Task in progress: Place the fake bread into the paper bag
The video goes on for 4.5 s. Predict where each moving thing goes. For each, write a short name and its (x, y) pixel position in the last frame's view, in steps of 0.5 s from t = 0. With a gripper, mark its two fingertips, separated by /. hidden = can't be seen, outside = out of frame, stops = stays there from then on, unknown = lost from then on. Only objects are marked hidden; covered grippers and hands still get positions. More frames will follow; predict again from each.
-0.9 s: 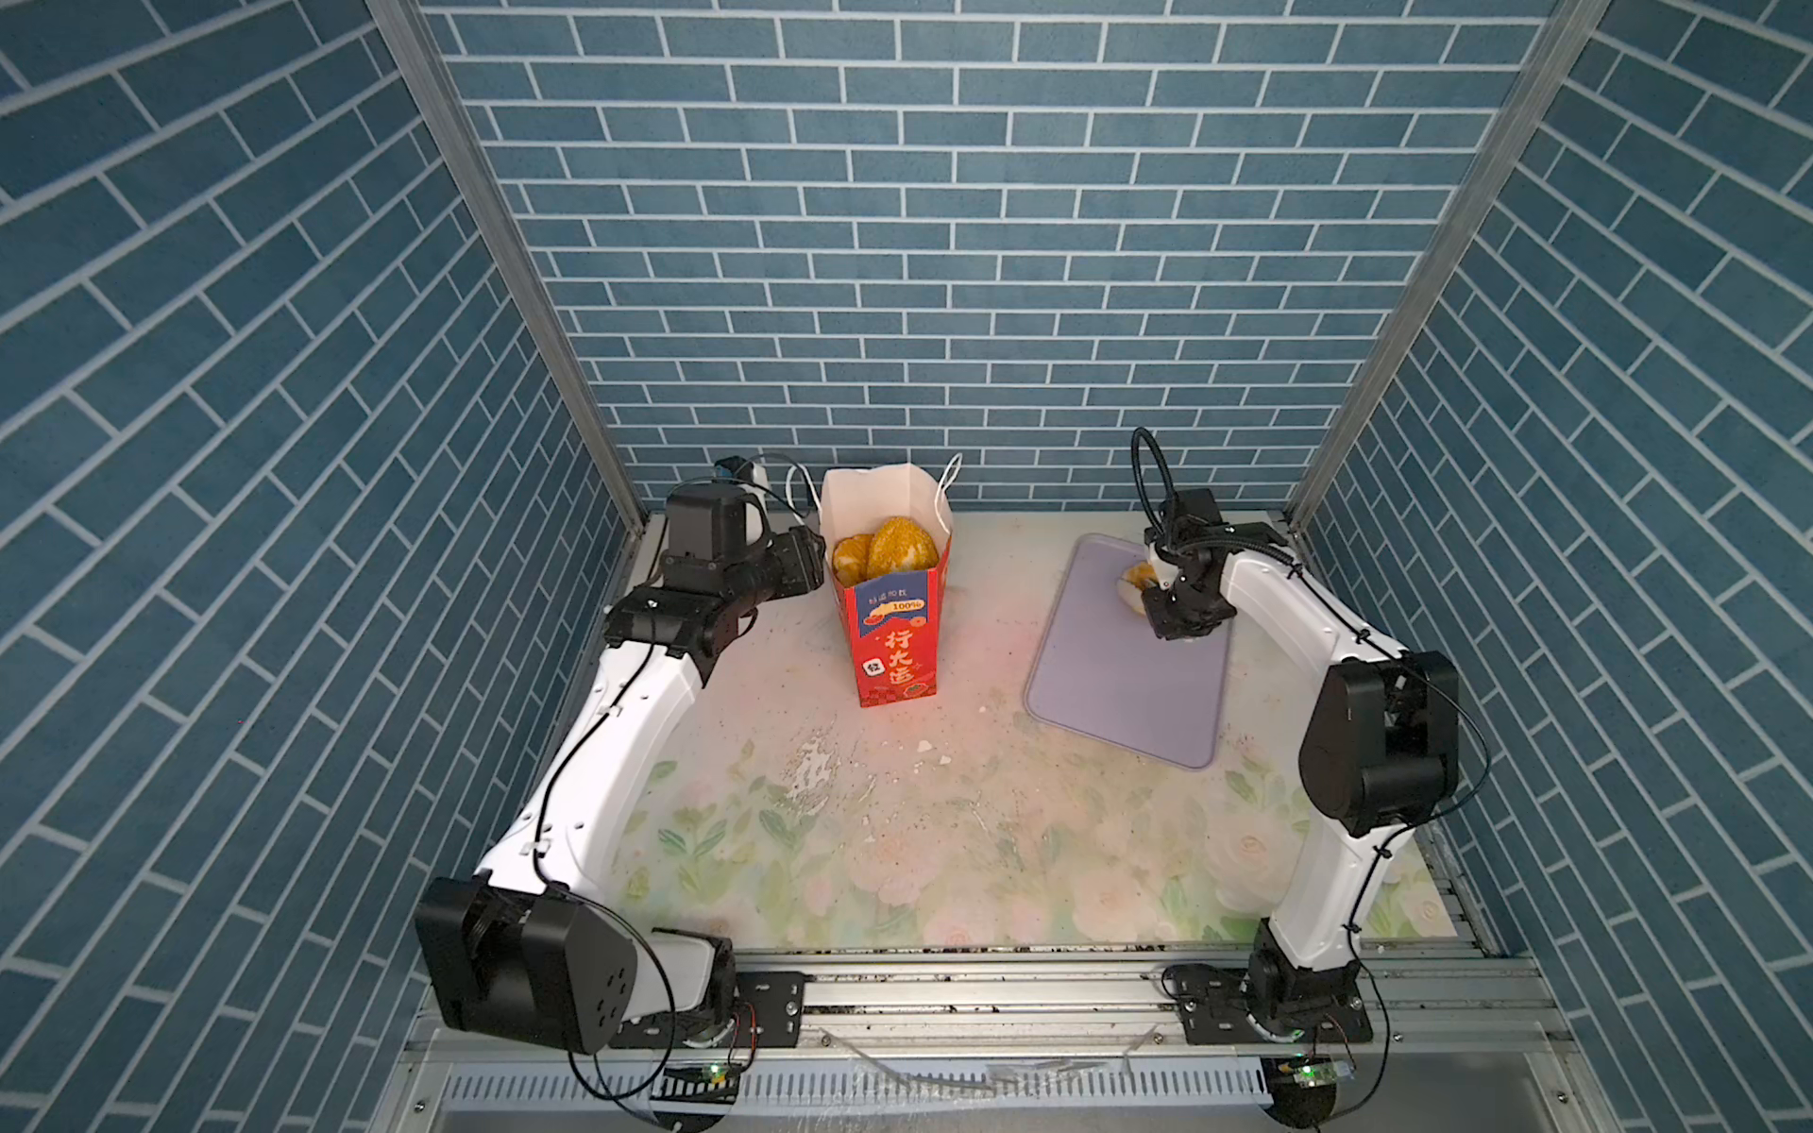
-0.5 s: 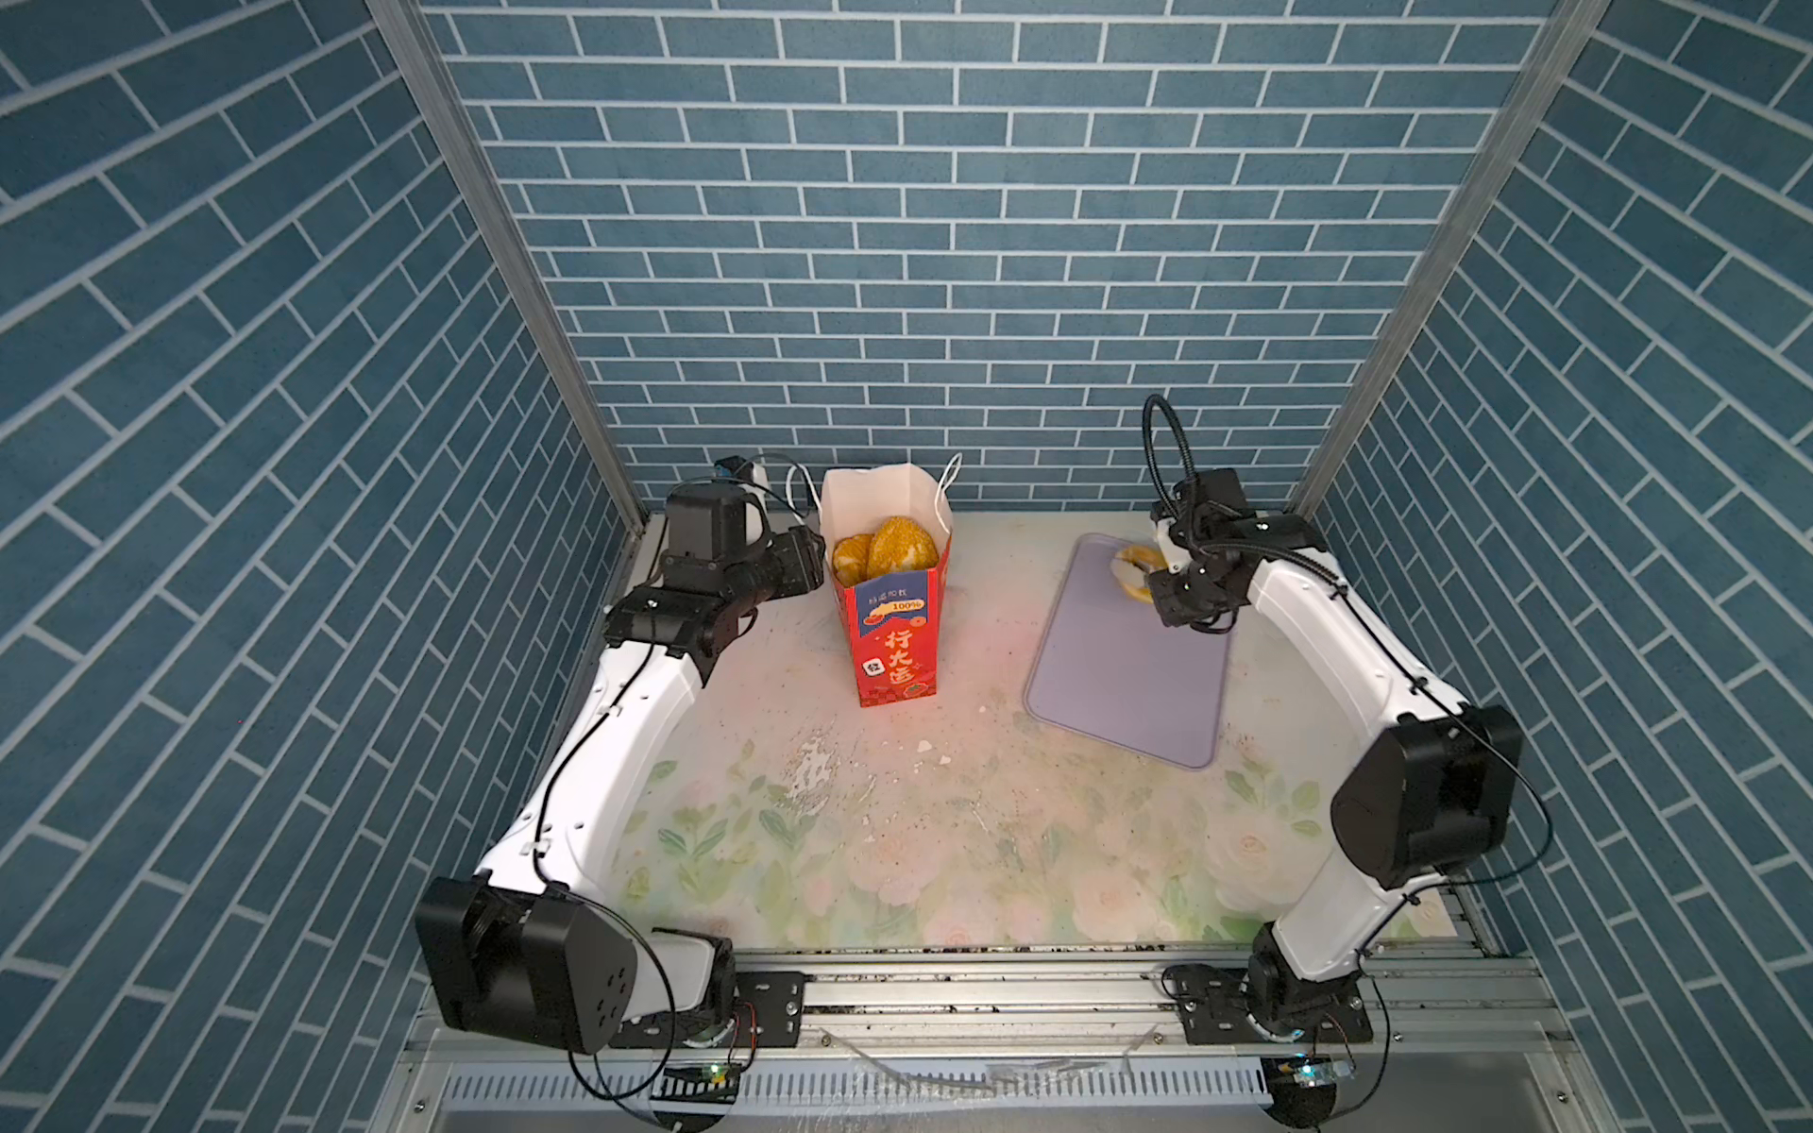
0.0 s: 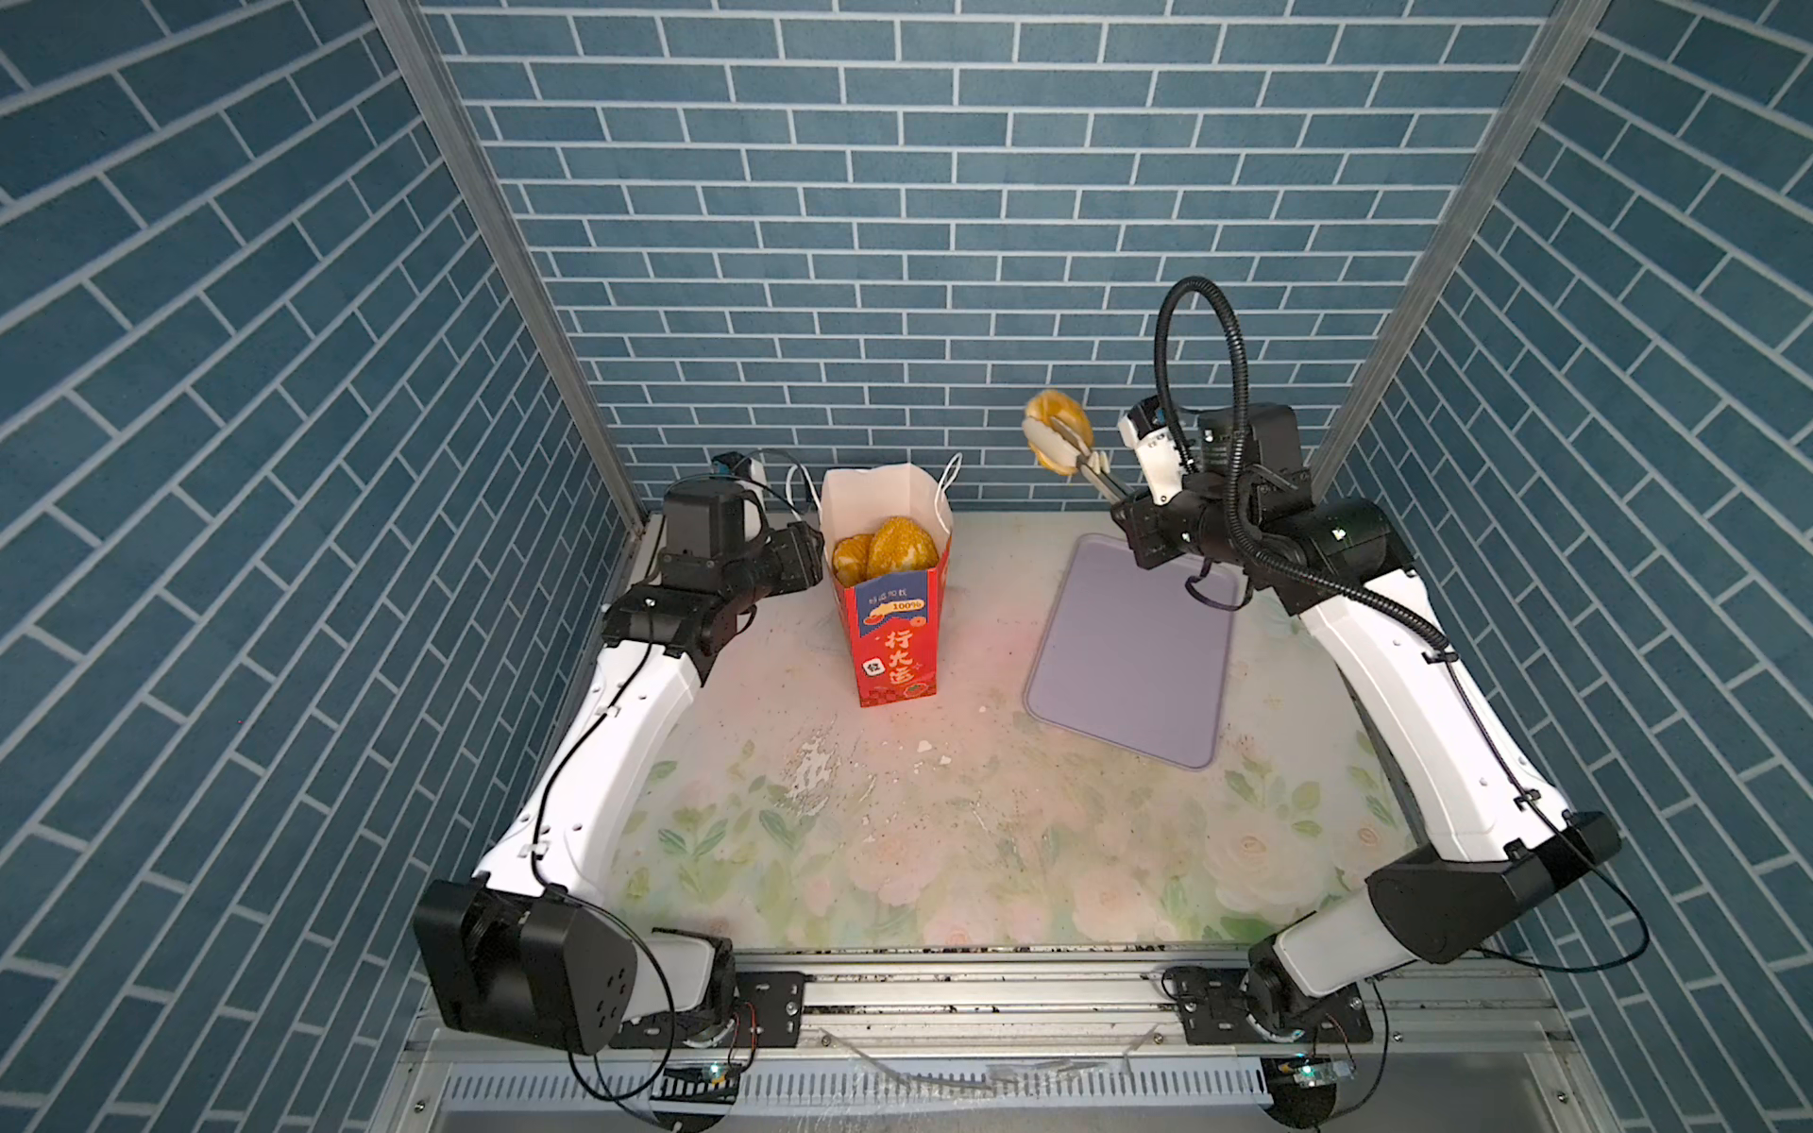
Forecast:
ring-shaped fake bread: (1057, 431) (927, 461) (873, 496) (870, 533) stops
metal tongs with cream tips: (1082, 462) (967, 490) (936, 484) (968, 458) (1074, 487) (1013, 581) (995, 626) stops
robot's left gripper: (781, 543)/(823, 535) (761, 536)/(805, 527) (757, 537)/(802, 529) (749, 538)/(795, 530) (747, 537)/(792, 529) (741, 547)/(787, 539) (739, 552)/(786, 543) (674, 550)/(723, 537) (664, 692)/(715, 678) (707, 689)/(759, 684)
robot's right gripper: (1113, 512)/(1131, 504) (982, 502)/(996, 488) (961, 551)/(981, 529) (1021, 493)/(1047, 472) (1091, 524)/(1118, 516) (1019, 607)/(1042, 605) (982, 633)/(1014, 631) (993, 617)/(1053, 614) (1180, 654)/(1254, 655) (1207, 698)/(1277, 707)

